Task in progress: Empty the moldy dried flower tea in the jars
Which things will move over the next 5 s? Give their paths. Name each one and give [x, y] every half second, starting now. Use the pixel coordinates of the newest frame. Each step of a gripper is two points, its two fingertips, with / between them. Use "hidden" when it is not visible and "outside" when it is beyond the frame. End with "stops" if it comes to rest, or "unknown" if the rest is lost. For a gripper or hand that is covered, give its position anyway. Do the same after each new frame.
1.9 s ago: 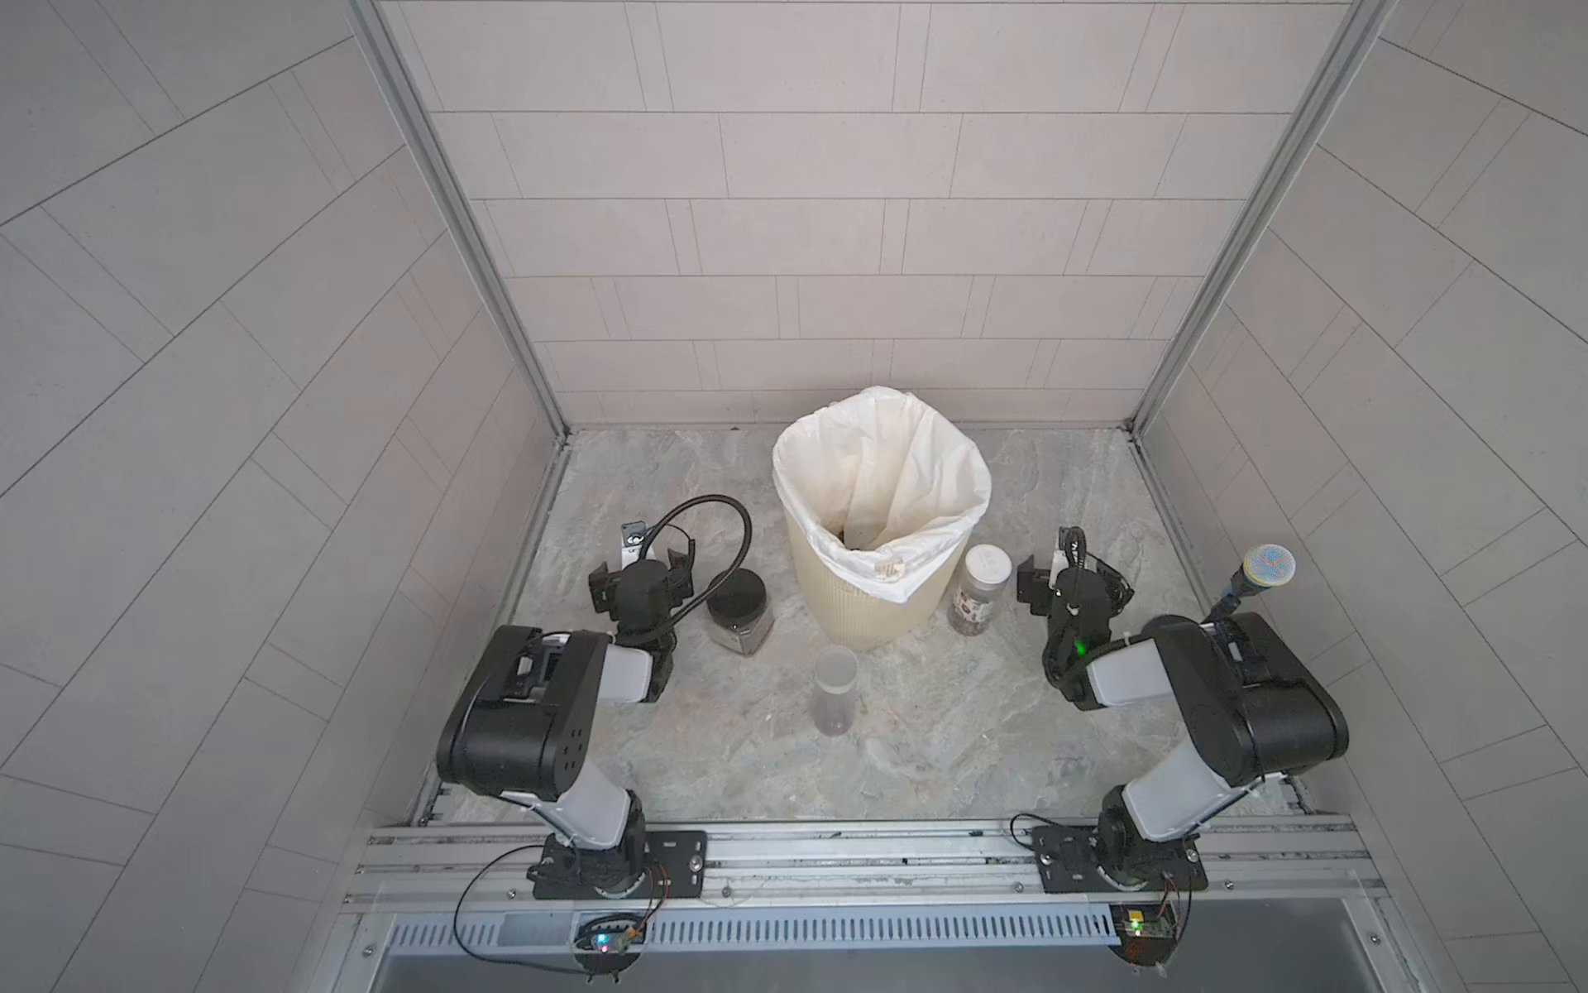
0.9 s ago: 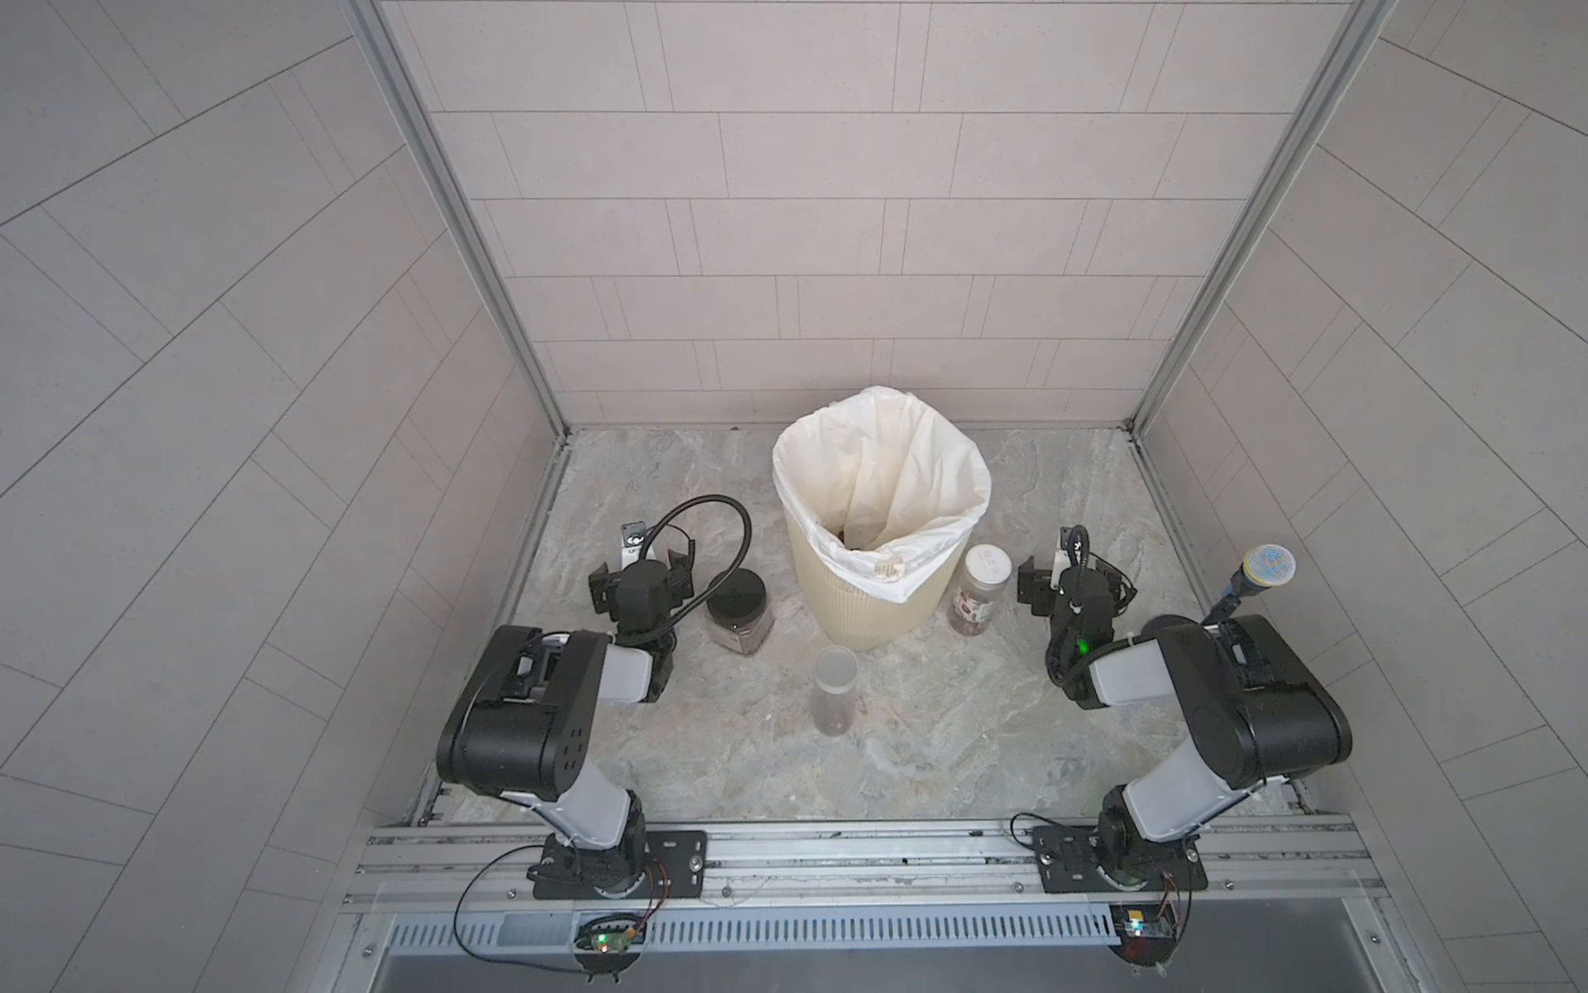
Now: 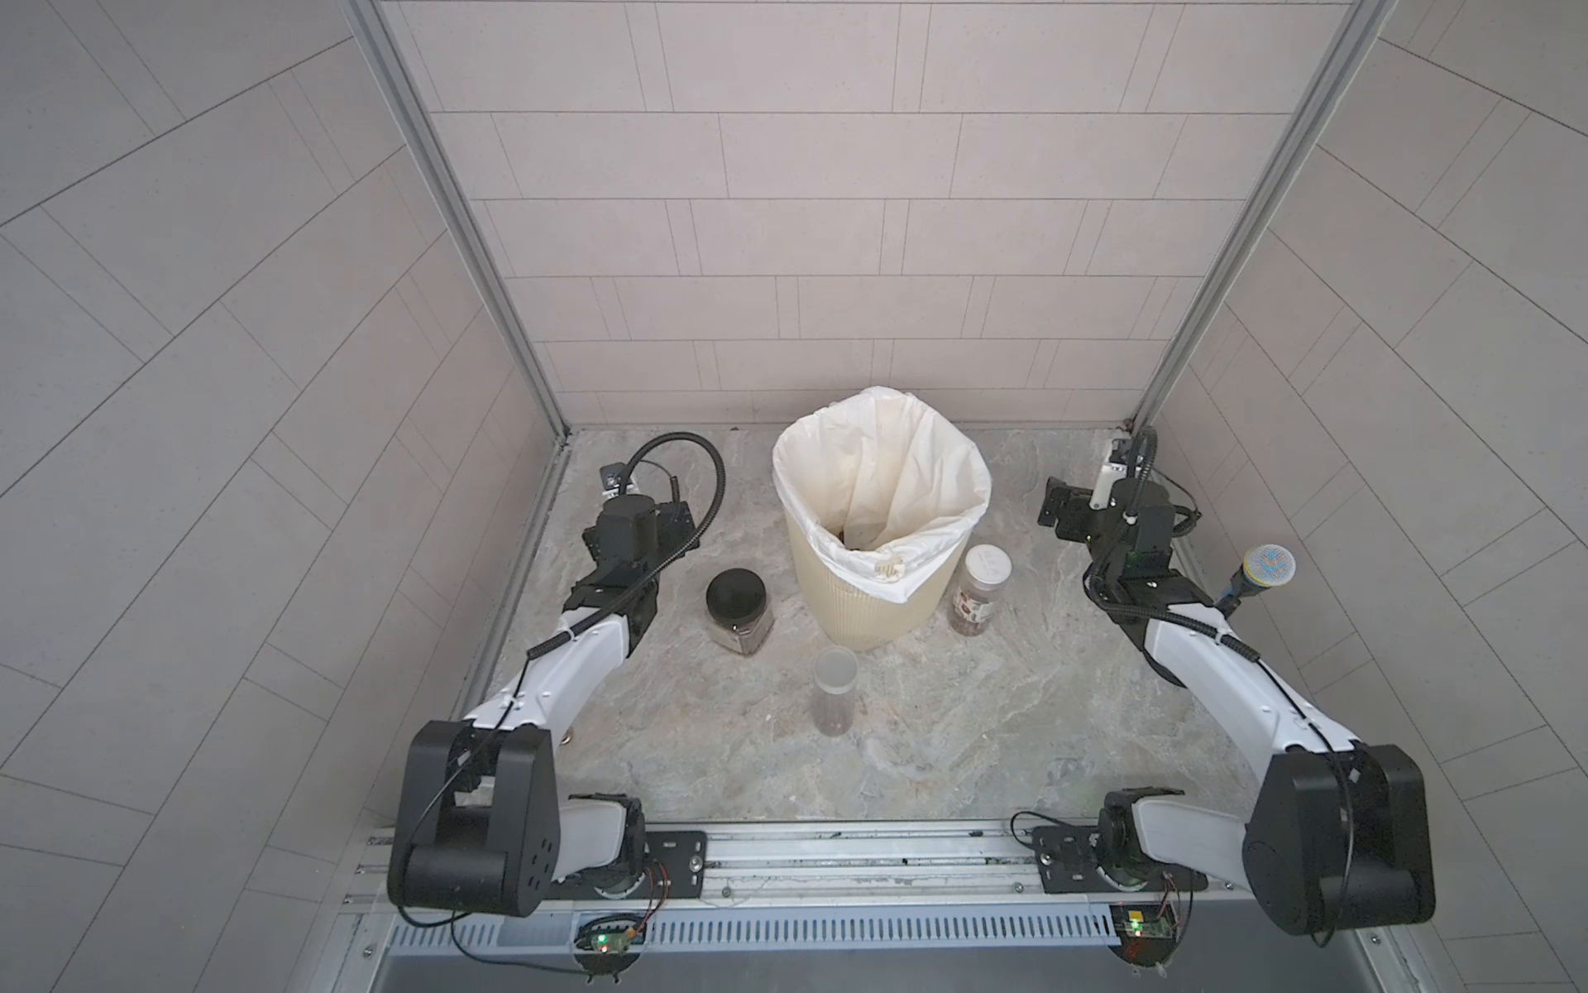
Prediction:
clear labeled jar of flower tea: [978, 593] [978, 593] [973, 608] [973, 618] [975, 626] [973, 626] [973, 621] [973, 621] [974, 621] [970, 622] [951, 617]
white jar lid: [988, 566] [985, 566] [975, 581] [978, 591] [980, 598] [978, 598] [980, 594] [982, 593] [985, 593] [984, 593] [970, 588]
left gripper: [603, 511]/[675, 479] [663, 509]/[705, 519] [680, 521]/[720, 541] [687, 536]/[724, 583] [690, 536]/[727, 596] [690, 536]/[727, 596] [690, 536]/[727, 596] [691, 536]/[727, 591] [702, 542]/[734, 592] [734, 554]/[747, 604] [777, 575]/[783, 601]
right gripper: [1050, 482]/[1040, 516] [992, 534]/[1002, 576] [958, 564]/[978, 603] [965, 573]/[988, 616] [970, 583]/[992, 628] [963, 596]/[985, 640] [963, 591]/[985, 638] [959, 594]/[982, 640] [960, 600]/[983, 644] [957, 605]/[981, 648] [943, 601]/[970, 642]

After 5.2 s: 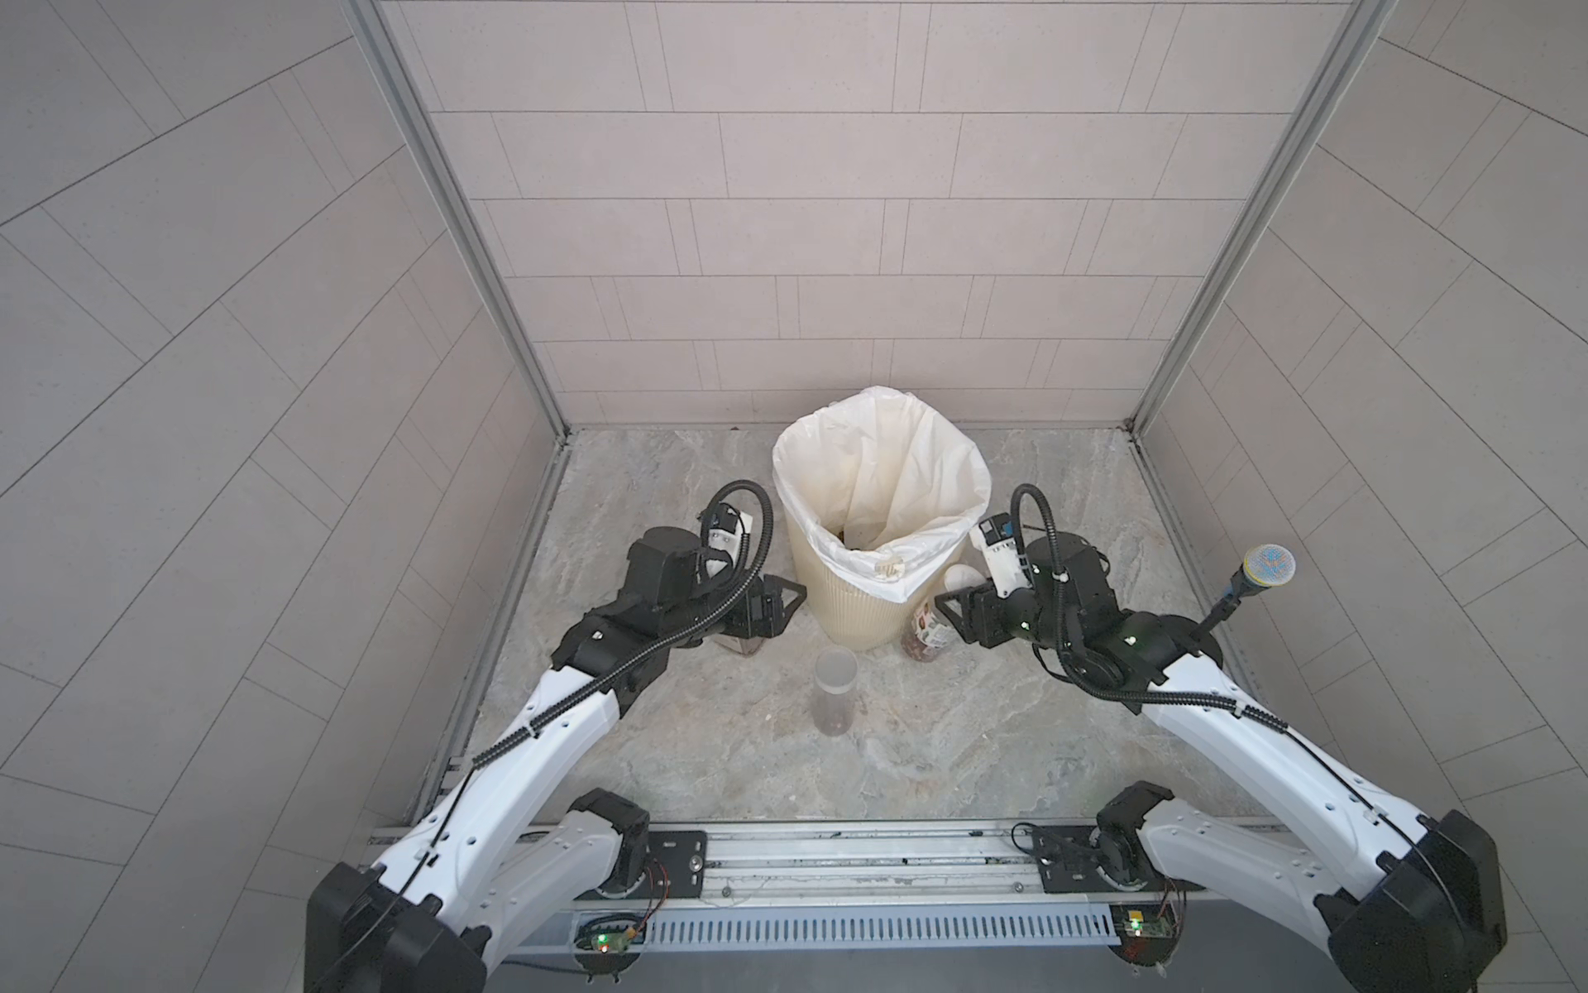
clear labeled jar of flower tea: [940, 613] [927, 597] [926, 582] [936, 592] [932, 597] [929, 594] [923, 595] [911, 602] [909, 599] [904, 575] [900, 583]
white jar lid: [963, 583] [953, 565] [956, 550] [971, 559] [968, 566] [968, 560] [960, 556] [948, 557] [948, 551] [941, 533] [938, 542]
cream bin with white liner: [878, 514] [867, 502] [858, 489] stops
left gripper: [794, 586]/[804, 593] [832, 607]/[844, 616] [859, 614]/[874, 627] [908, 613]/[925, 645] [934, 602]/[951, 643] [935, 591]/[955, 637] [931, 582]/[949, 627] [919, 589]/[940, 632] [901, 585]/[929, 626] [903, 560]/[923, 602] [905, 563]/[917, 613]
right gripper: [935, 598]/[965, 638] [925, 576]/[959, 617] [929, 560]/[966, 603] [947, 576]/[979, 609] [952, 585]/[956, 598] [957, 573]/[960, 590] [962, 554]/[963, 570] [968, 544]/[953, 568] [966, 532]/[957, 571] [970, 524]/[955, 546] [946, 538]/[945, 548]

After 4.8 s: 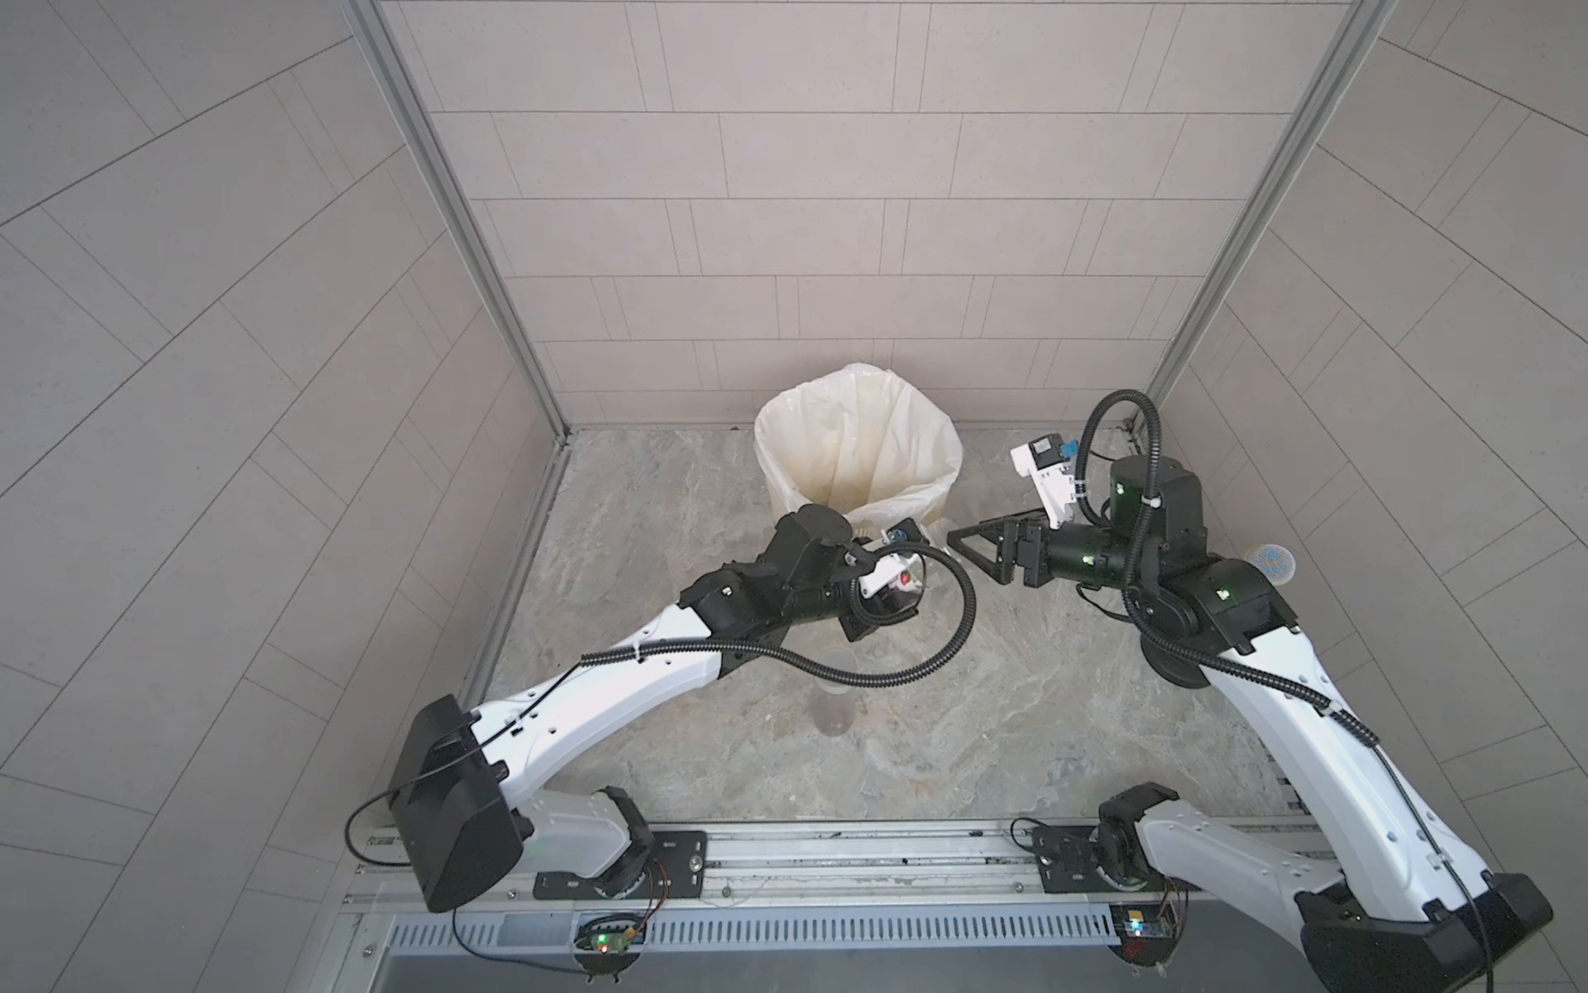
clear labeled jar of flower tea: [901, 581] [898, 586] [893, 602] [889, 607] [891, 601] [891, 583] [891, 578] [889, 563] [894, 544] [913, 532] [932, 521]
white jar lid: [938, 539] [938, 546] [942, 567] [946, 579] [958, 576] [950, 551] [980, 514] [1017, 534] [1027, 563] [1025, 572] [1023, 581]
left gripper: [906, 561]/[918, 611] [903, 566]/[916, 616] [896, 582]/[908, 628] [890, 588]/[901, 633] [893, 581]/[906, 623] [893, 564]/[911, 603] [893, 559]/[911, 601] [888, 543]/[909, 586] [892, 527]/[916, 568] [909, 516]/[933, 556] [925, 505]/[950, 544]
right gripper: [950, 531]/[948, 541] [940, 549]/[940, 559] [953, 557]/[944, 585] [953, 561]/[941, 605] [965, 554]/[945, 606] [965, 534]/[950, 576] [992, 501]/[968, 534] [1018, 518]/[1007, 544] [1020, 536]/[1016, 562] [1020, 523]/[1023, 554] [1020, 509]/[1030, 546]

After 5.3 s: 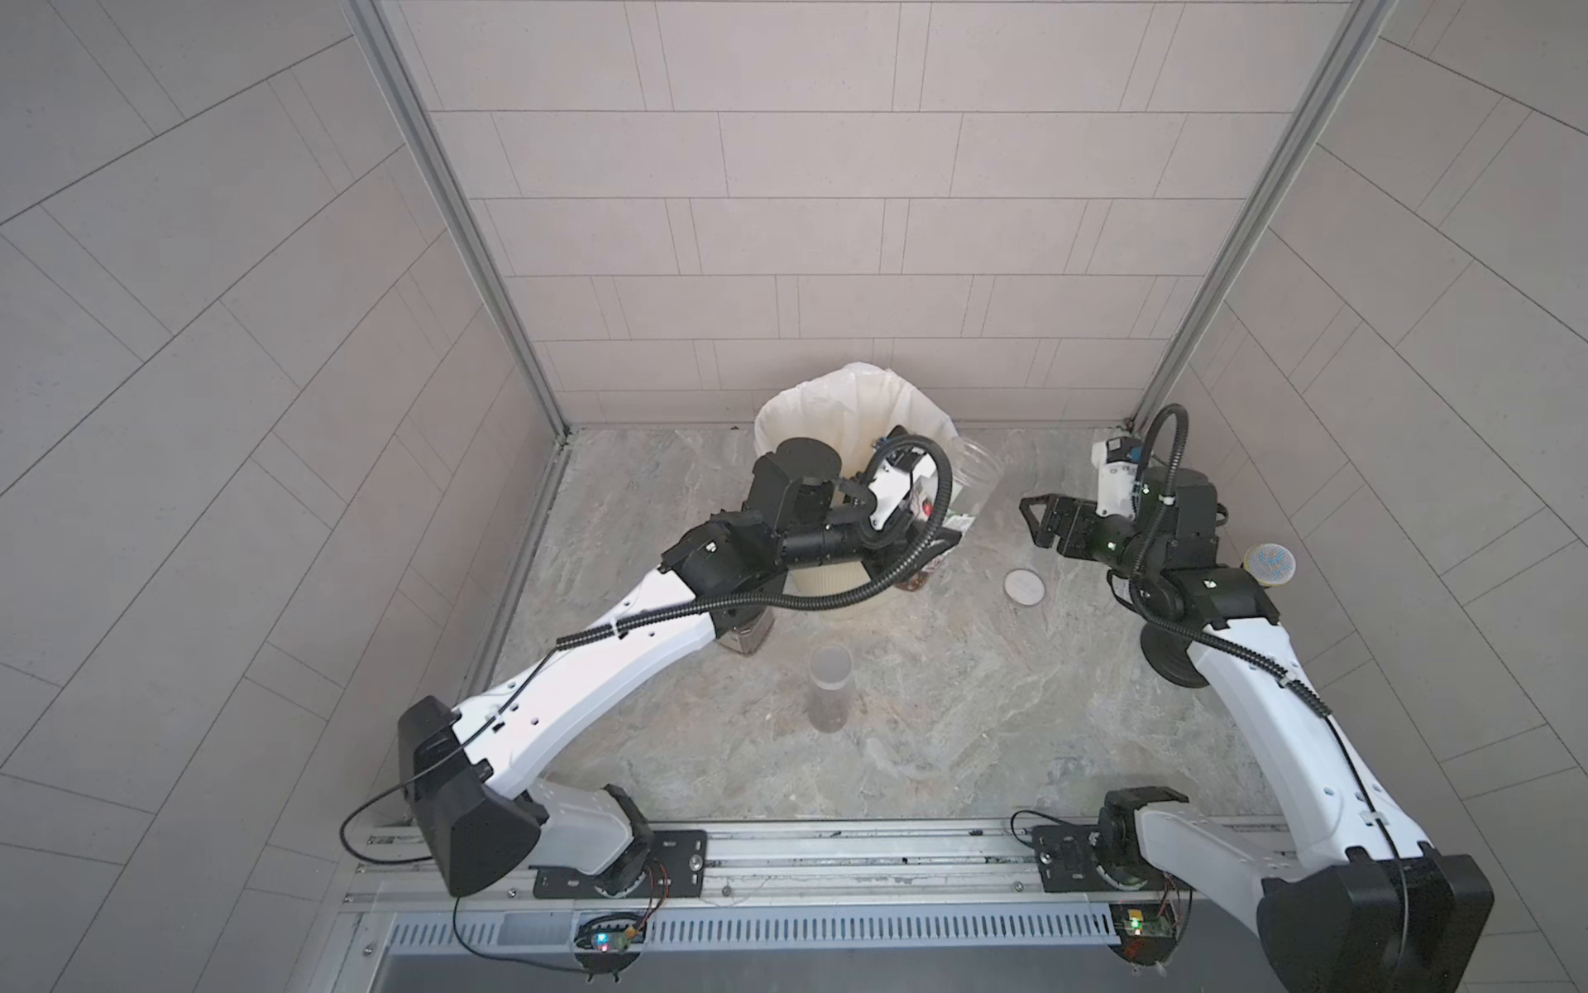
clear labeled jar of flower tea: [943, 514] [943, 480] [943, 447] [950, 453] [957, 460] [980, 460] [1013, 477] [1045, 501] [1024, 488] [1003, 478] [987, 468]
left gripper: [935, 499]/[960, 536] [939, 464]/[964, 499] [943, 429]/[968, 462] [950, 435]/[977, 467] [955, 444]/[994, 479] [945, 425]/[961, 441] [949, 421]/[950, 429] [960, 429]/[960, 439] [961, 441]/[961, 457] [950, 444]/[950, 465] [936, 436]/[936, 457]
right gripper: [1020, 501]/[1035, 541] [1007, 446]/[1011, 470] [995, 390]/[988, 400] [972, 404]/[961, 417] [965, 414]/[955, 426] [977, 413]/[969, 425] [1004, 435]/[984, 454] [1032, 467]/[995, 494] [1012, 467]/[975, 501] [996, 463]/[959, 501] [985, 453]/[947, 493]

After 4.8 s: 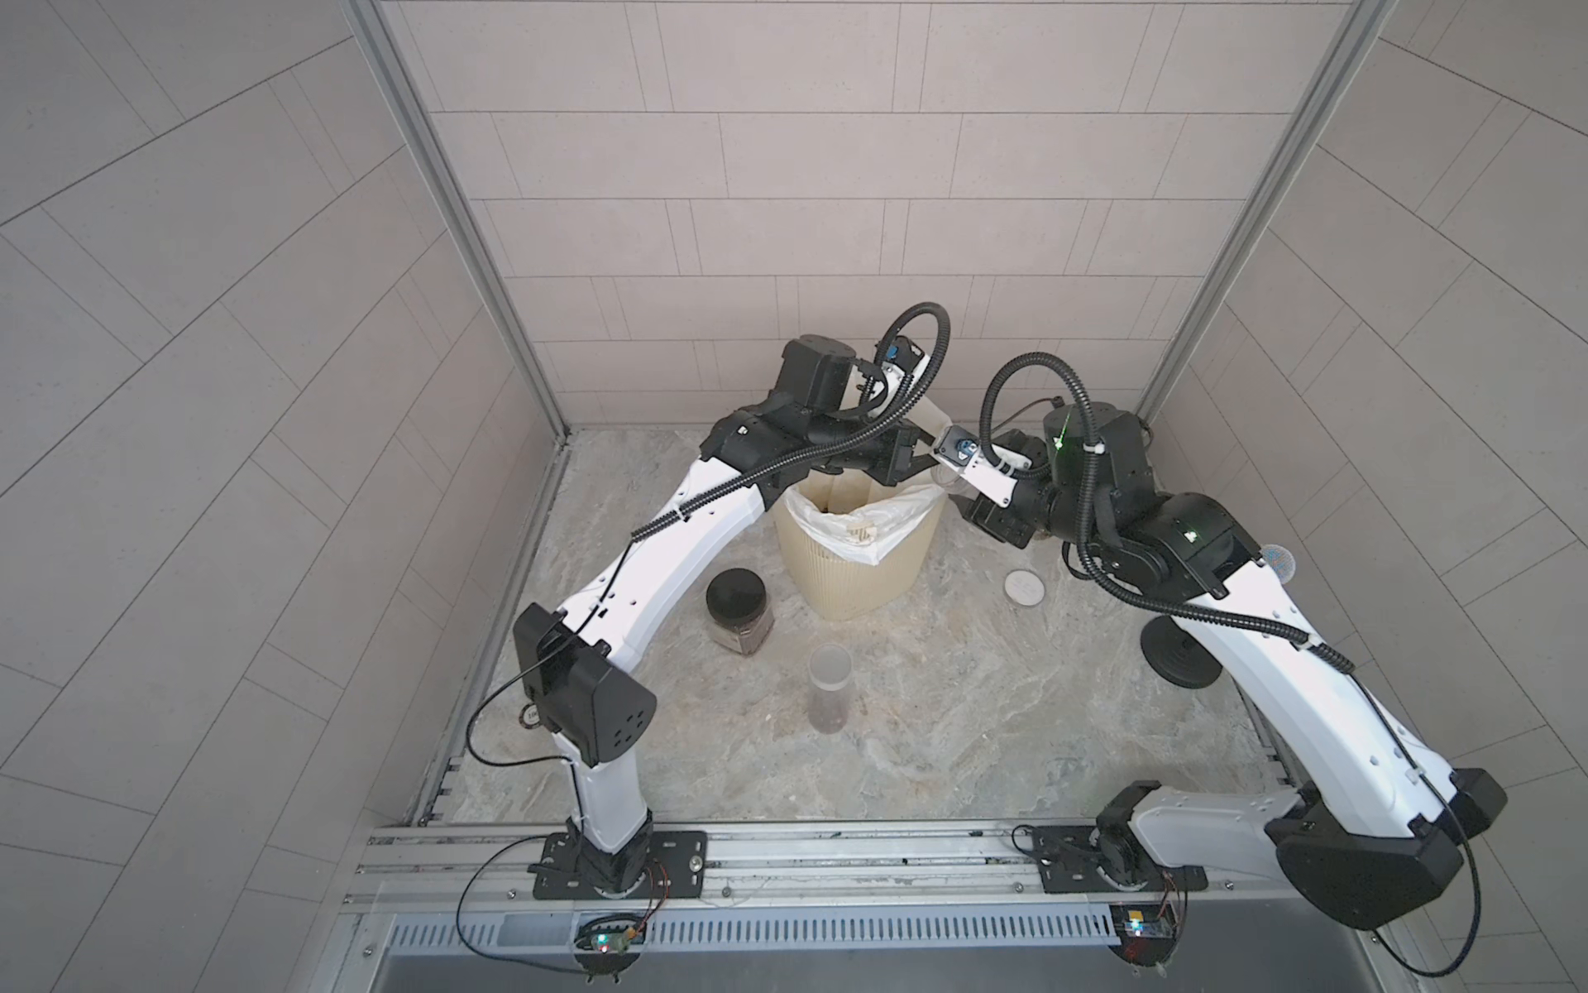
clear labeled jar of flower tea: [990, 472] [983, 461] [983, 457] [985, 434] [975, 412] [980, 410] [979, 402] [978, 397] [978, 395] [965, 402] [942, 421]
left gripper: [938, 439]/[938, 462] [933, 429]/[933, 448] [929, 425]/[929, 436] [918, 405]/[918, 412] [911, 387]/[911, 395] [911, 387]/[911, 395] [911, 387]/[911, 394] [913, 385]/[913, 393] [911, 381]/[911, 389] [859, 369]/[859, 379] [802, 391]/[802, 398]
right gripper: [988, 457]/[950, 496] [980, 447]/[940, 486] [982, 442]/[938, 484] [997, 425]/[958, 467] [992, 402]/[1002, 457] [1007, 392]/[1017, 447] [1005, 379]/[995, 433] [999, 367]/[986, 428] [999, 362]/[988, 427] [985, 361]/[992, 423] [949, 366]/[962, 419]

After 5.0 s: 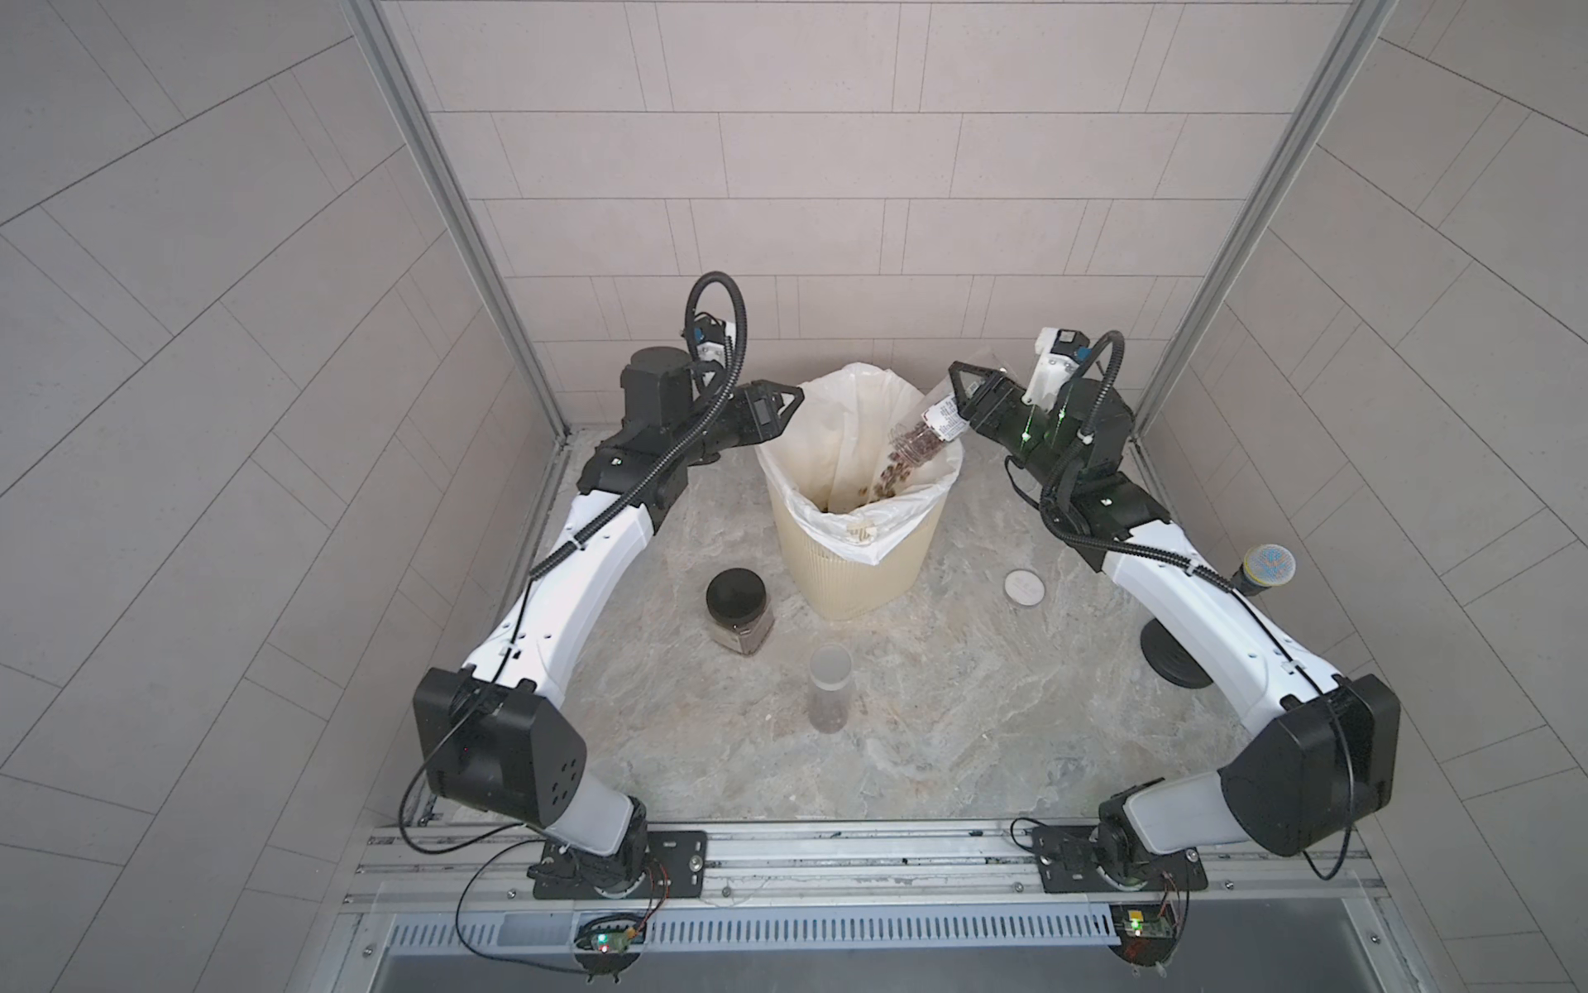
clear labeled jar of flower tea: [943, 422] [925, 412] [908, 410] [898, 408] [897, 402] [926, 378] [928, 356] [925, 365] stops
left gripper: [804, 390]/[804, 397] [774, 407]/[774, 415] [769, 410]/[769, 417] [769, 410]/[769, 417] [779, 412]/[779, 420] [827, 423]/[827, 431] [878, 406]/[878, 414] [881, 397]/[881, 404] stops
right gripper: [953, 365]/[965, 417] [901, 380]/[918, 439] [886, 370]/[903, 429] [876, 370]/[891, 429] [879, 362]/[890, 422] [926, 326]/[932, 383] [940, 308]/[948, 366] [938, 316]/[948, 375] stops

